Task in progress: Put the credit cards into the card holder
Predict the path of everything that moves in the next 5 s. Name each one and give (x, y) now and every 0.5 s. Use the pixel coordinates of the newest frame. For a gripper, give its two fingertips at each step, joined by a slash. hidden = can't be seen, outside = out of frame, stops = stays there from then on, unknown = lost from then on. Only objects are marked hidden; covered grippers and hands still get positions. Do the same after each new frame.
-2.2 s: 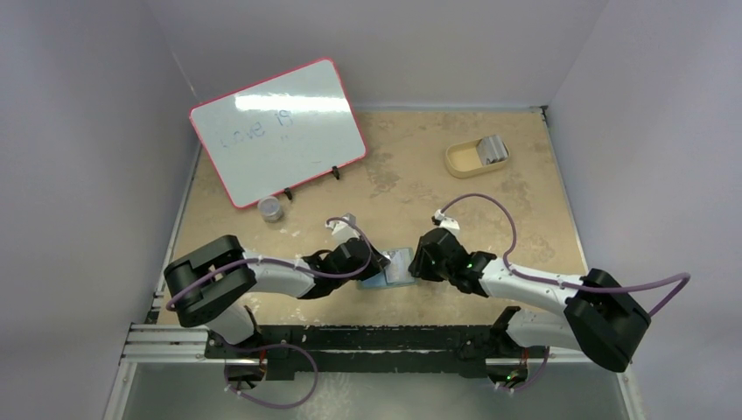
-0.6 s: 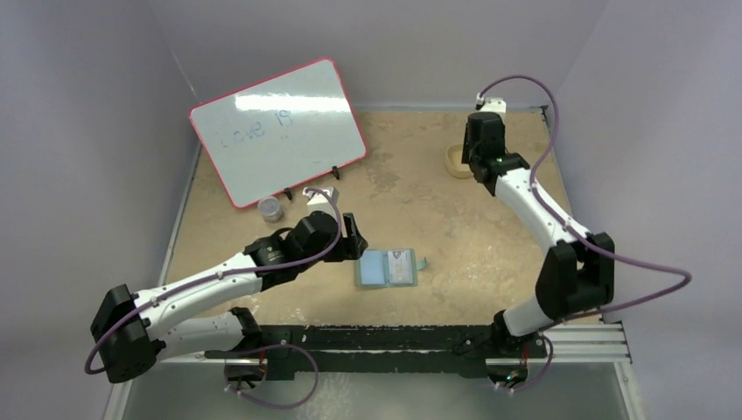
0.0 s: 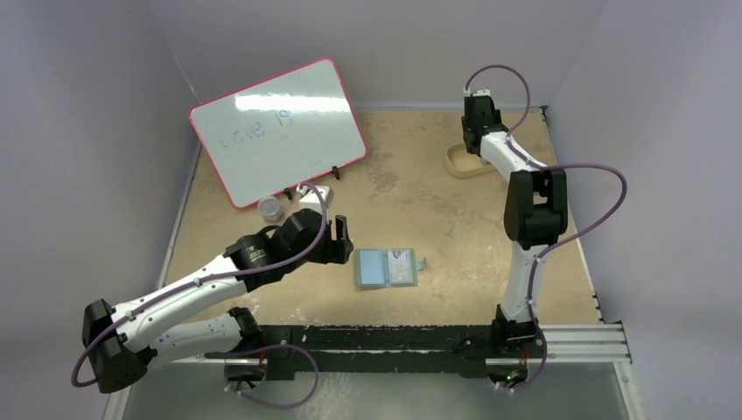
silver credit card: (486, 151) (486, 151) (488, 151) (489, 151) hidden (442, 182) (401, 222) (396, 250) (394, 260) (392, 263) (390, 264)
robot's left gripper: (326, 242)/(351, 245) (319, 241)/(344, 244) (317, 241)/(343, 243) (317, 240)/(343, 243) (331, 245)/(353, 247) (343, 258)/(361, 259) (347, 273)/(359, 270) (357, 274)/(361, 273) (356, 275)/(357, 275) stops
robot's right gripper: (482, 145)/(499, 142) (485, 147)/(501, 143) (494, 144)/(503, 142) (496, 142)/(496, 142) (485, 141)/(485, 141) (440, 170)/(440, 170) (406, 220)/(406, 220) (401, 241)/(401, 241) (399, 253)/(399, 253) (394, 258)/(394, 258) (395, 258)/(395, 258)

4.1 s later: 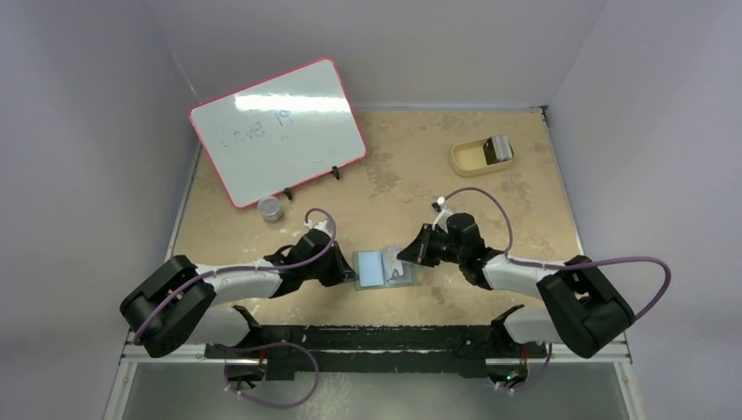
silver credit card: (393, 262) (391, 263) (390, 265) (388, 266) (387, 265) (386, 265) (382, 265) (377, 267) (368, 269) (365, 270) (362, 270)
robot's right gripper: (397, 255)/(397, 255) (394, 259)/(394, 259) (394, 259)/(394, 259) (391, 260)/(391, 260) (388, 258)/(388, 258) (390, 257)/(390, 257) (387, 259)/(387, 259) (381, 262)/(381, 262) (376, 260)/(380, 261) (371, 264)/(373, 265) (370, 268)/(374, 268)

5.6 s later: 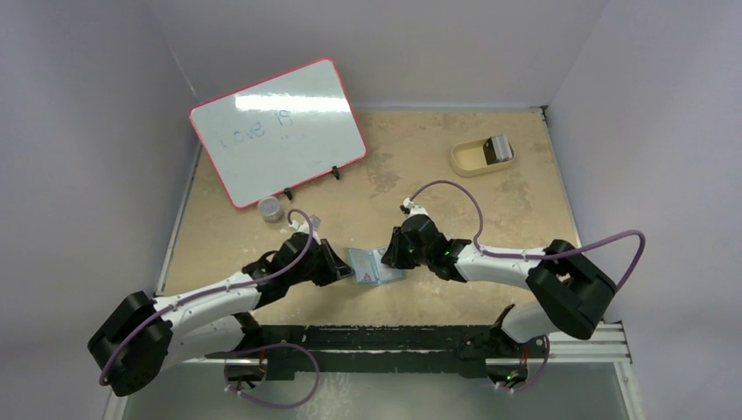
robot's right gripper: (382, 259)/(385, 259) (380, 259)/(382, 259) (378, 259)/(380, 260) (376, 261)/(382, 261) (365, 260)/(378, 259) (364, 262)/(375, 261) (367, 263)/(379, 262) (362, 267)/(376, 265) (368, 268)/(380, 266) (376, 265)/(392, 263) (388, 255)/(407, 253)

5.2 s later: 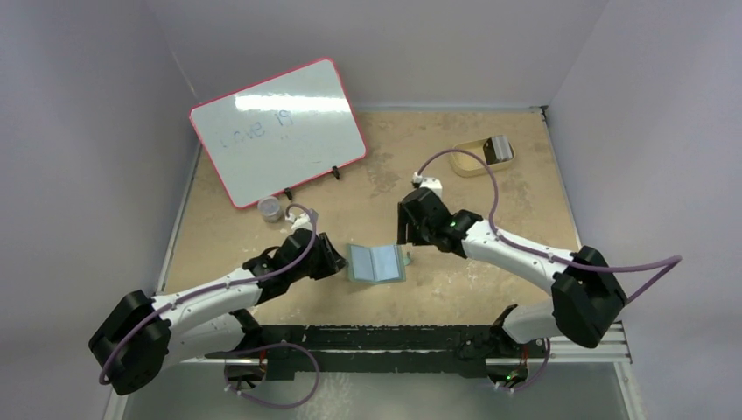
black credit card: (490, 151) (490, 151) hidden (490, 151) (491, 151) (493, 152) (487, 138) (454, 158) (394, 210) (381, 235) (379, 250)
robot's left gripper: (340, 263)/(346, 262) (356, 249)/(363, 248) (359, 259)/(366, 257) (344, 262)/(352, 261) (337, 262)/(345, 261) (336, 253)/(344, 252) (336, 243)/(344, 242) (336, 252)/(348, 250) (337, 257)/(348, 256) (338, 269)/(346, 268) (342, 268)/(347, 267)
robot's right gripper: (400, 234)/(421, 233) (444, 167)/(467, 167) (484, 156)/(507, 155) (491, 142)/(512, 139) (492, 152)/(508, 148) (501, 150)/(504, 149) (495, 143)/(495, 143) (458, 158)/(458, 158) (398, 209)/(398, 209) (382, 250)/(382, 250) (384, 250)/(384, 250)

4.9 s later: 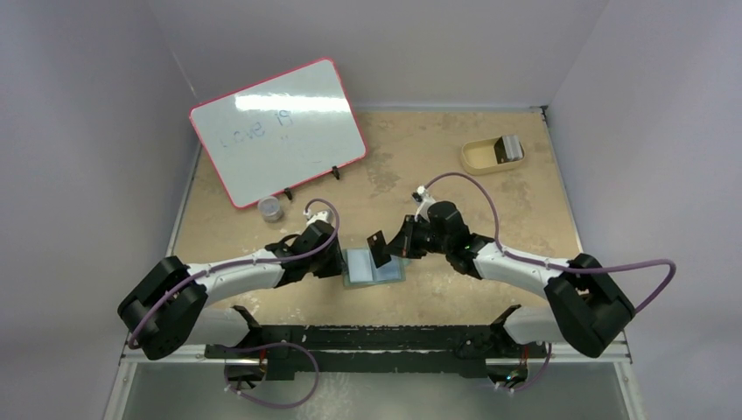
black credit card: (379, 248) (381, 258) (377, 263) (374, 265) (371, 267) (373, 263) (378, 264) stops
robot's right gripper: (384, 249)/(384, 249) (386, 258)/(386, 258) (382, 262)/(382, 262) (379, 265)/(379, 265) (374, 267)/(374, 267) (377, 263)/(377, 263) (382, 264)/(382, 264) (385, 262)/(385, 262) (389, 259)/(389, 259) (385, 261)/(385, 261) (377, 261)/(383, 263)

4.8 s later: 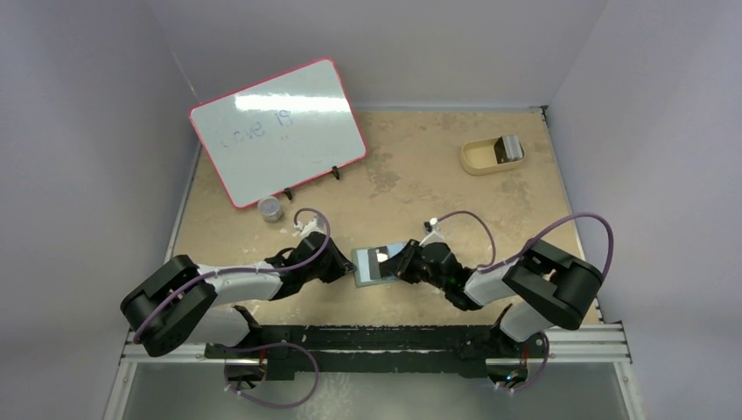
black credit card: (381, 262) (381, 262) (381, 263) (380, 263) (374, 267) (368, 269) stops
robot's left gripper: (352, 270)/(354, 269) (352, 272)/(354, 271) (353, 272)/(354, 271) (353, 272)/(355, 271) (353, 271)/(355, 271) (352, 270)/(353, 270) (336, 257)/(344, 254) (326, 235)/(349, 235) (322, 239)/(347, 243) stops
robot's right gripper: (380, 264)/(382, 265) (377, 256)/(387, 258) (375, 256)/(387, 257) (373, 254)/(387, 254) (366, 261)/(378, 261) (364, 260)/(374, 261) (366, 241)/(378, 240) (435, 178)/(451, 179) (492, 146)/(507, 147) (494, 141)/(509, 140) (503, 152)/(512, 150)

